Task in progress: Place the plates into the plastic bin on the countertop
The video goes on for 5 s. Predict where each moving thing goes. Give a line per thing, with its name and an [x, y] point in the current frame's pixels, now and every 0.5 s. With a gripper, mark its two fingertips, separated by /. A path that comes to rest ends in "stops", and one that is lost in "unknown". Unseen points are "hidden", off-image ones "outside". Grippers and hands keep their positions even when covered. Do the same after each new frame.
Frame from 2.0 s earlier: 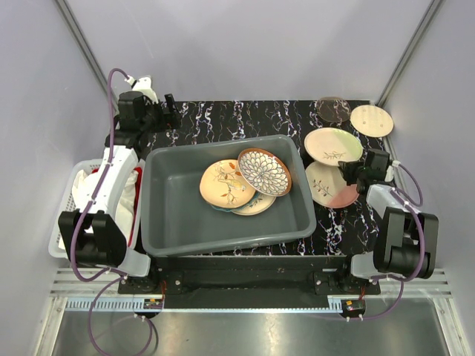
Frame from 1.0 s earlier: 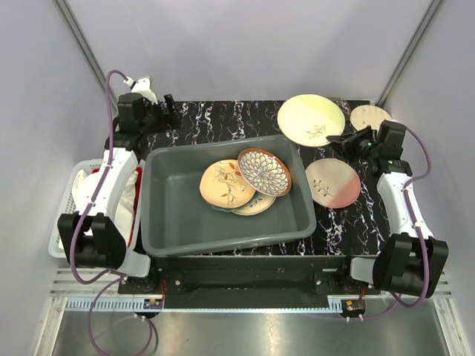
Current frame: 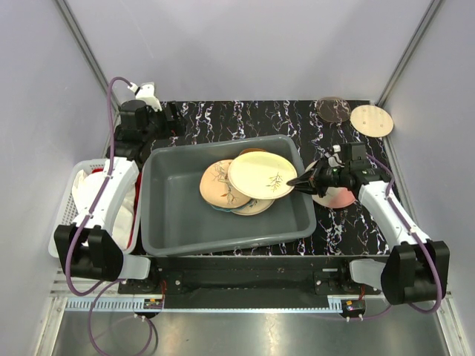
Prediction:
left gripper: [173, 104]/[182, 133] [173, 104]/[182, 133] [173, 104]/[182, 133] [173, 104]/[182, 133] [172, 99]/[181, 128] [169, 80]/[180, 111] [168, 78]/[178, 109] [165, 80]/[175, 111] [154, 80]/[165, 109] [155, 80]/[165, 109] [154, 85]/[164, 114]
right gripper: [287, 182]/[293, 188] [286, 179]/[294, 189] [285, 175]/[295, 190] [290, 165]/[302, 184] [315, 137]/[328, 157] [337, 120]/[345, 139] [332, 113]/[338, 129] [327, 113]/[331, 128] [326, 113]/[329, 127] [325, 113]/[329, 125] [325, 111]/[327, 119]

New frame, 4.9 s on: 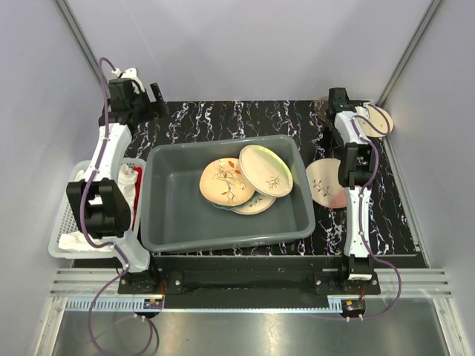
brown glass plate: [332, 108] [322, 83] [272, 90] [231, 146] [221, 163] [221, 167] [221, 172] [221, 176] stops
left gripper: [154, 84]/[165, 113] [151, 91]/[161, 120] [153, 94]/[164, 124] [162, 100]/[174, 129] [165, 101]/[176, 131] [166, 102]/[177, 132] [167, 103]/[178, 132] [168, 104]/[178, 133] [166, 103]/[176, 132] [157, 99]/[166, 128] [154, 99]/[164, 128]
right gripper: [325, 114]/[327, 122] [324, 96]/[327, 103] [286, 101]/[290, 105] [249, 144]/[253, 147] [260, 148]/[265, 152] [285, 139]/[291, 147] [310, 130]/[317, 141] [335, 121]/[343, 135] [355, 117]/[362, 134] [359, 123]/[359, 142] [360, 130]/[359, 148]

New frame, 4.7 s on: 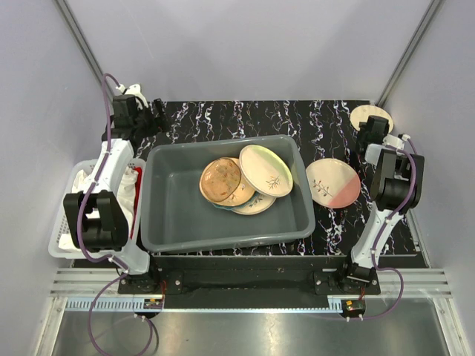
cream and pink plate: [332, 183] [332, 183] [332, 183] [332, 183] [332, 182] [331, 177] [332, 170] [330, 167] [327, 167] stops
left gripper: [158, 99]/[167, 129] [152, 99]/[163, 128] [147, 99]/[160, 127] [150, 102]/[163, 130] [158, 104]/[170, 132] [157, 102]/[169, 131] [157, 102]/[169, 131] [161, 102]/[173, 131] [166, 100]/[178, 130] [168, 93]/[180, 123] [176, 85]/[186, 115]
right gripper: [360, 125]/[358, 144] [360, 133]/[359, 150] [357, 149]/[357, 167] [348, 185]/[347, 211] [347, 196]/[347, 219] [340, 188]/[343, 207] [342, 183]/[344, 197] [340, 171]/[345, 184] [336, 163]/[345, 179] [340, 174]/[345, 190] [341, 175]/[343, 193]

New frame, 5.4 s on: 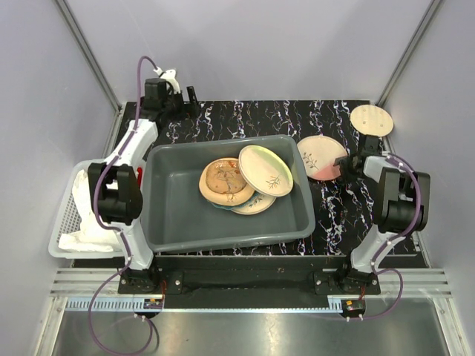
cream and green plate: [266, 171] [266, 171] [266, 171] [266, 171] [266, 171] [266, 171] [266, 171] [264, 167] [263, 148] [263, 138] [263, 137]
brown glass plate: [226, 177] [226, 177] [226, 177] [226, 176] [226, 175] [226, 175] [226, 175] [224, 164] [226, 143] [229, 129] [229, 128]
grey plastic bin: [228, 194] [228, 194] [228, 194] [227, 193] [227, 192] [227, 192] [227, 191] [221, 180] [223, 160] [222, 144] [222, 143]
orange bird-pattern plate: [227, 182] [227, 182] [227, 182] [227, 181] [228, 180] [228, 180] [228, 180] [225, 170] [227, 148] [229, 134] [229, 133]
cream plate with blue leaves: [249, 194] [249, 194] [249, 194] [249, 193] [249, 193] [249, 193] [249, 193] [245, 185] [244, 164] [244, 151] [243, 151]
teal plate: [230, 188] [230, 188] [230, 188] [230, 188] [230, 187] [230, 187] [230, 187] [227, 177] [229, 155] [230, 140] [230, 139]
left gripper: [191, 87]/[198, 116] [194, 86]/[202, 116] [211, 73]/[220, 102] [221, 79]/[227, 108] [230, 85]/[234, 115] [218, 107]/[220, 138] [220, 128]/[226, 158] [218, 113]/[230, 139] [212, 95]/[225, 120] [202, 78]/[216, 101] [202, 73]/[215, 99]
right gripper: [334, 161]/[341, 179] [330, 154]/[340, 172] [345, 155]/[353, 171] [340, 159]/[351, 173] [335, 163]/[348, 174] [346, 170]/[358, 183] [347, 171]/[358, 183] [347, 171]/[358, 183] [340, 162]/[355, 174] [326, 152]/[340, 164] [314, 165]/[328, 176]

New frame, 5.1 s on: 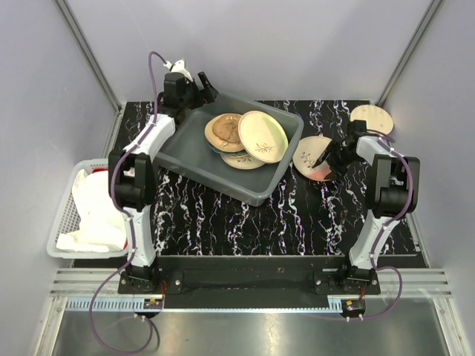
cream and pink plate: [318, 159] [324, 185] [318, 195] [313, 203] [313, 203] [313, 203] [305, 205] [290, 214] [280, 231] [284, 231] [284, 231]
left gripper: [202, 73]/[215, 99] [206, 114]/[215, 143] [212, 157]/[218, 189] [224, 193]/[228, 224] [239, 206]/[240, 236] [250, 210]/[250, 239] [246, 208]/[250, 238] [243, 212]/[246, 239] [255, 226]/[245, 241] [262, 227]/[251, 239] [258, 226]/[249, 238]
right gripper: [312, 166]/[327, 178] [306, 193]/[321, 206] [292, 201]/[305, 212] [285, 196]/[300, 207] [308, 188]/[324, 198] [338, 188]/[353, 199] [320, 187]/[339, 195] [301, 195]/[320, 200] [291, 211]/[309, 217] [301, 221]/[318, 225] [298, 225]/[316, 228]

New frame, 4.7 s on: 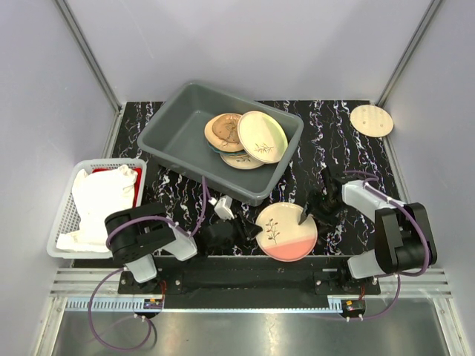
cream and pink plate: [286, 231] [282, 230] [279, 228] [275, 228] [260, 226] [256, 225] [264, 226] [275, 219] [271, 179] [268, 138] [261, 112]
left gripper: [262, 228]/[252, 239] [255, 225]/[247, 238] [251, 222]/[243, 237] [247, 222]/[239, 237] [233, 217]/[227, 232] [232, 216]/[226, 232] [238, 223]/[229, 238] [237, 229]/[227, 243] [213, 199]/[213, 216] [190, 169]/[199, 189] [173, 148]/[189, 170]
right gripper: [299, 223]/[318, 225] [296, 227]/[314, 229] [296, 226]/[311, 232] [292, 225]/[307, 232] [277, 228]/[292, 233] [269, 227]/[284, 233] [275, 223]/[289, 230] [288, 211]/[299, 218] [285, 171]/[294, 178] [282, 132]/[290, 138] [275, 107]/[283, 114]

